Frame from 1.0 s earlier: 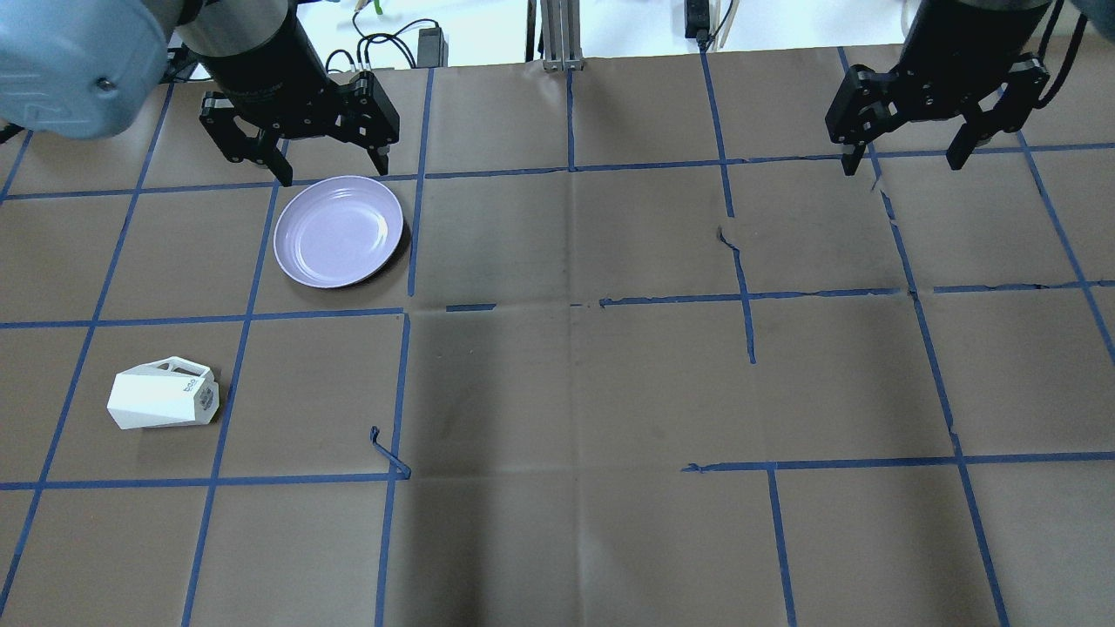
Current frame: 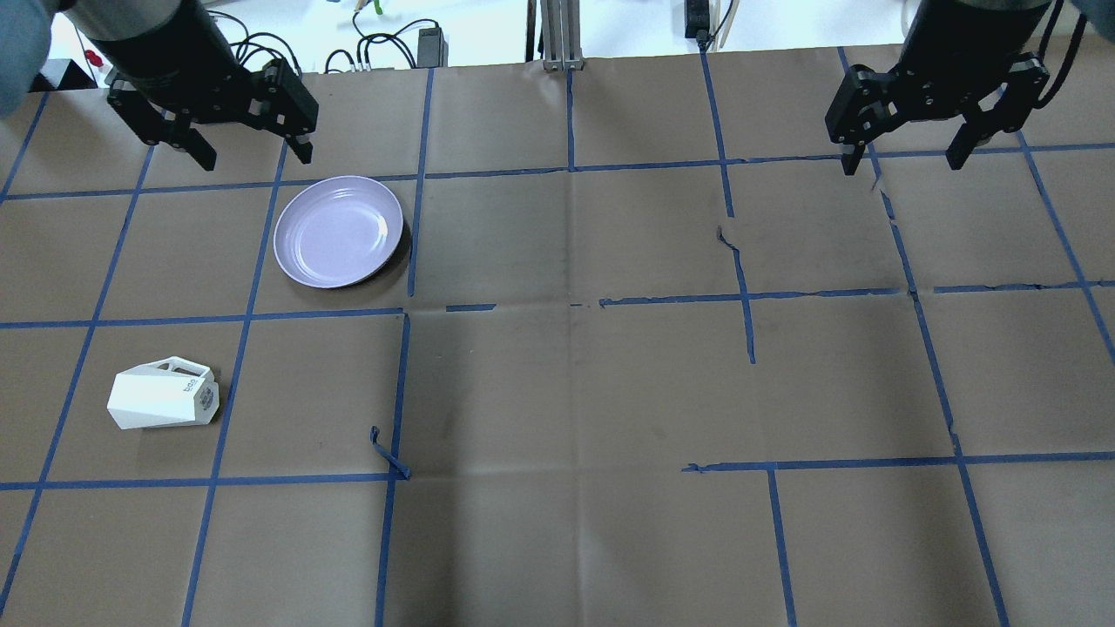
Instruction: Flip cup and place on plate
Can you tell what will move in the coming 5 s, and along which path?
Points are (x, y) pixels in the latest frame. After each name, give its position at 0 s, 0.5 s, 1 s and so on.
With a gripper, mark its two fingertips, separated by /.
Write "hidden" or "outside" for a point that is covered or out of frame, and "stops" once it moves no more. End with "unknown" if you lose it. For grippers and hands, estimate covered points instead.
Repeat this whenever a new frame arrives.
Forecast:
white faceted cup: (164, 394) (164, 394) (164, 394) (164, 394) (164, 394) (164, 394) (164, 393) (166, 389) (163, 381) (126, 359) (76, 316)
robot's left gripper: (230, 166)/(319, 158) (39, 192)/(118, 190) outside (2, 327)/(10, 319) (84, 354)/(72, 353) (133, 367)/(113, 366) (144, 374)/(117, 366) (150, 370)/(133, 364) (142, 365)/(141, 365) (93, 334)/(92, 333) (10, 279)/(9, 277)

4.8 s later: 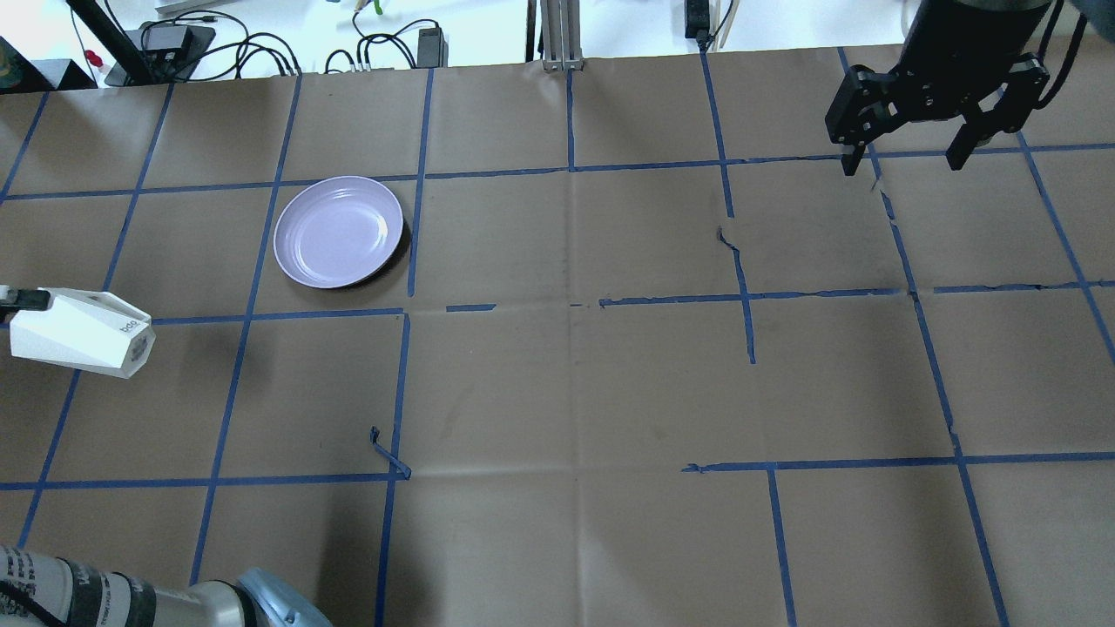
white faceted cup: (80, 333) (70, 287) (79, 237) (146, 179) (241, 124) (281, 139) (316, 193) (327, 207) (333, 211) stops
robot's left gripper: (39, 297)/(38, 296) (7, 244)/(8, 243) (85, 188)/(87, 188) (206, 132)/(209, 132) (276, 85)/(279, 85) (314, 121)/(317, 121) (343, 170)/(345, 170) (351, 189)/(354, 189) (326, 182)/(358, 186) (266, 174)/(335, 183) (247, 193)/(330, 193)

